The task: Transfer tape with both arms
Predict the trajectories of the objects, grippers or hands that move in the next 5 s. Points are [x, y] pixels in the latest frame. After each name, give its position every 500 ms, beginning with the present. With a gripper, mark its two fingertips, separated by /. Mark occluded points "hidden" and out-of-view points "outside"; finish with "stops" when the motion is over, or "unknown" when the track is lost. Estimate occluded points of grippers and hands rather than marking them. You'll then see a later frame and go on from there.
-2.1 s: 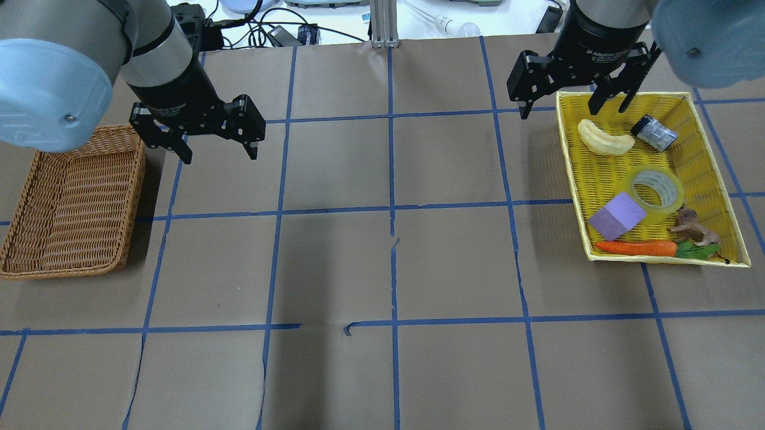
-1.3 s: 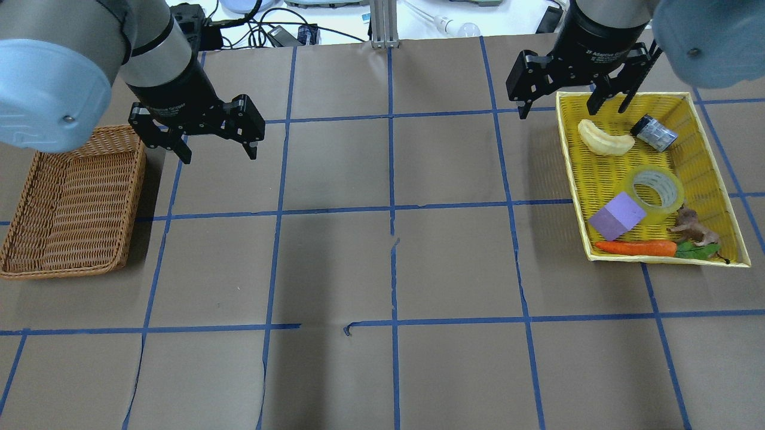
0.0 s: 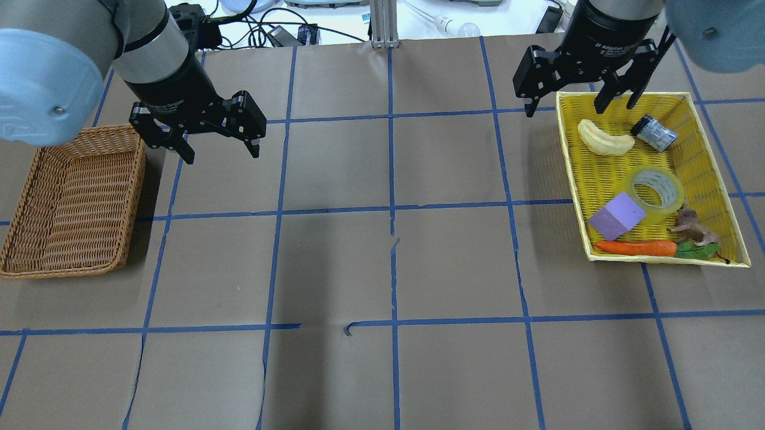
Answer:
yellow tape roll: [655, 192] [655, 192] [655, 192] [655, 192] [655, 192] [655, 192] [655, 192] [655, 192] [657, 195] [662, 188] [630, 150]
robot's right gripper: [531, 111]/[595, 108] [533, 110]/[597, 107] [536, 109]/[600, 106] [535, 111]/[599, 108] [577, 112]/[639, 108] [674, 131]/[718, 114] [661, 172]/[696, 152] [657, 192]/[684, 177] [667, 191]/[679, 185] [673, 184]/[681, 180] [667, 134]/[676, 129]

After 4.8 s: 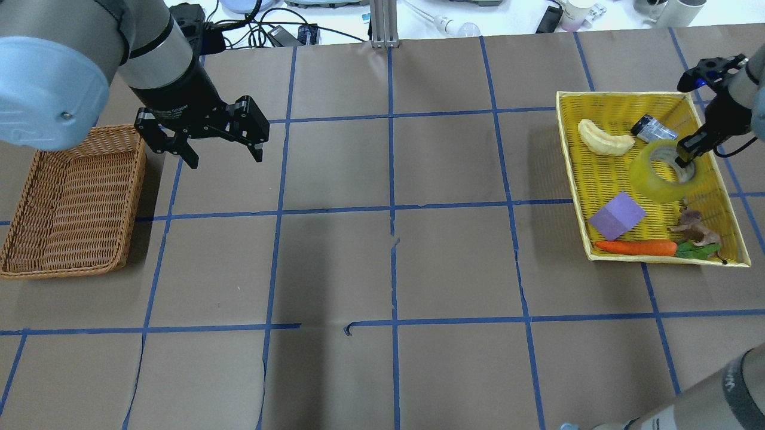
yellow tape roll: [666, 171] [594, 129] [508, 131] [421, 139] [399, 146] stops
robot's left gripper: [198, 165]/[257, 156] [197, 165]/[256, 157] [196, 165]/[256, 157] [195, 165]/[255, 157] [196, 166]/[255, 157] [195, 165]/[254, 157] [195, 149]/[254, 141] [193, 149]/[253, 145] [195, 150]/[254, 148] [219, 136]/[275, 132] [287, 106]/[336, 102]
robot's right gripper: [681, 162]/[689, 158] [621, 117]/[630, 114] [510, 124]/[520, 122] [439, 135]/[448, 136] [417, 144]/[426, 144] [403, 139]/[433, 141] [416, 111]/[463, 111] [484, 93]/[544, 90] [516, 106]/[581, 102] stops

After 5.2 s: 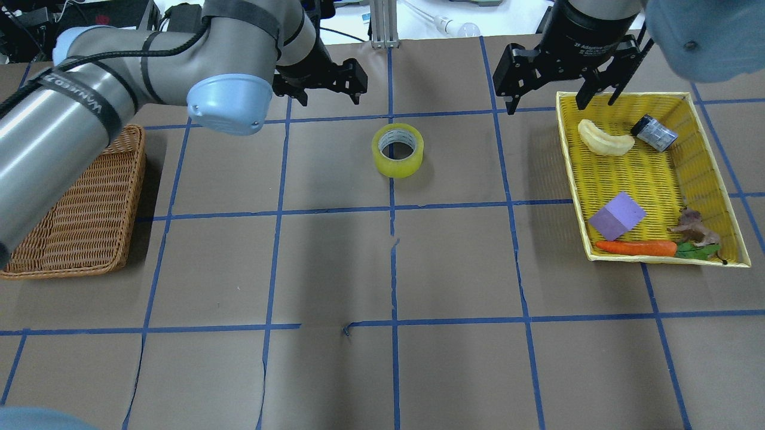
yellow tape roll: [398, 150] [398, 150] [398, 150] [398, 150] [398, 150] [389, 148] [371, 144] [281, 144] [180, 145] [120, 168] [86, 204]
robot's left gripper: [307, 100]/[354, 96] [346, 122]/[389, 119] [348, 146]/[389, 145] [352, 140]/[391, 138] [354, 148]/[391, 147] [352, 148]/[365, 150] [342, 139]/[351, 141] [257, 121]/[267, 122] [115, 145]/[125, 145] [24, 203]/[34, 204] [38, 223]/[47, 224]

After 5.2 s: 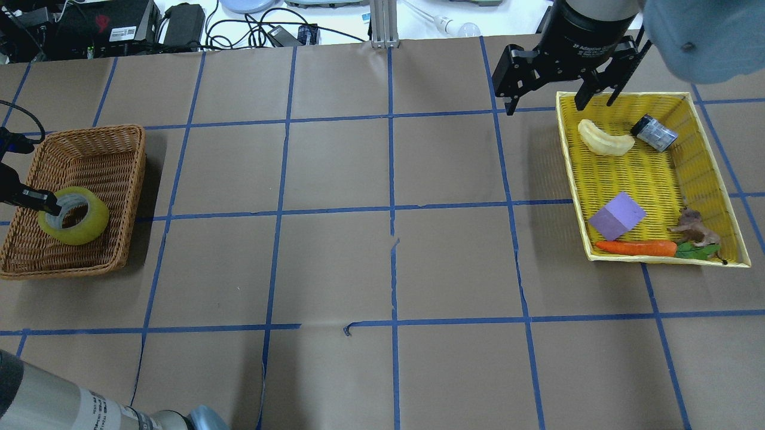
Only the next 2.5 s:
robot's left gripper: [41, 217]/[51, 218] [35, 179]/[74, 182] [85, 161]/[128, 159] [144, 156]/[193, 150] [183, 146]/[237, 141] [194, 139]/[253, 133]

